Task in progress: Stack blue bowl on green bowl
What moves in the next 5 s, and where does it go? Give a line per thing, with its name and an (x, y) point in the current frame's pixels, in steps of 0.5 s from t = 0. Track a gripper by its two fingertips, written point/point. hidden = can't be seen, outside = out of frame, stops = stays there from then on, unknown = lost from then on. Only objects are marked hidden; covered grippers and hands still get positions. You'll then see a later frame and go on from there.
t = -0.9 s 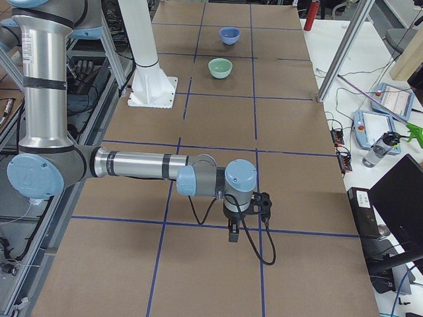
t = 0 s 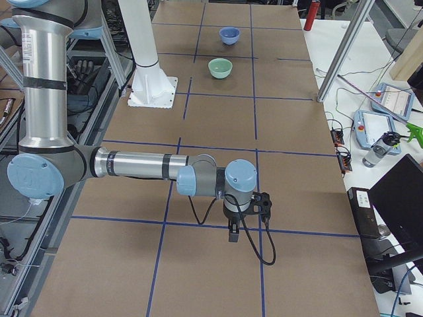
blue bowl: (229, 36) (229, 36) (229, 36) (229, 36) (230, 36) (231, 35) (229, 35) (227, 44) (225, 53) (223, 58) (221, 62)
left gripper: outside outside outside outside (231, 30)/(231, 28) (231, 30)/(231, 28) (230, 29)/(230, 27) (227, 38)/(227, 36) (223, 46)/(223, 45) (222, 52)/(222, 50) (220, 56)/(220, 54)

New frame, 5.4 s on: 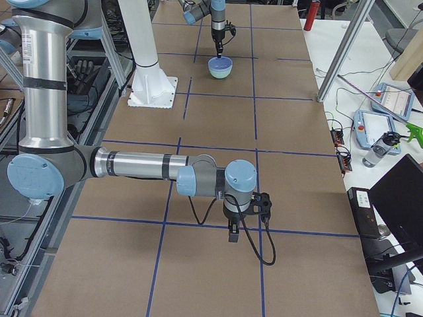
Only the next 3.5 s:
left gripper: (219, 59)/(219, 57) (224, 46)/(224, 43) (229, 33)/(229, 30) outside outside outside outside outside

